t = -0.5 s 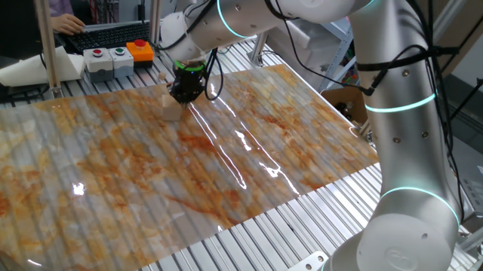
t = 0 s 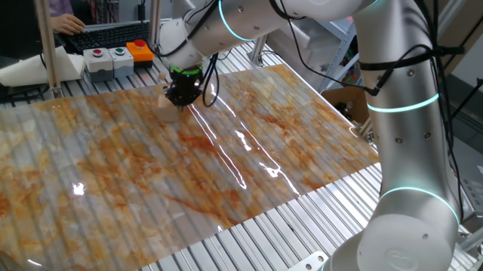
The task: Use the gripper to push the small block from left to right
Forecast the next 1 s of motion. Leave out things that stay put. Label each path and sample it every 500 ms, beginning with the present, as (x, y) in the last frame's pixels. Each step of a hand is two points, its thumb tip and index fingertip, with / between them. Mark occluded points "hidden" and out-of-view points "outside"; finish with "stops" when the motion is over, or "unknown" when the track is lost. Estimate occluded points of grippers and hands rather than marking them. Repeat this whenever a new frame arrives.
human hand: (78, 25)/(85, 29) (80, 24)/(86, 28) (88, 20)/(94, 23)

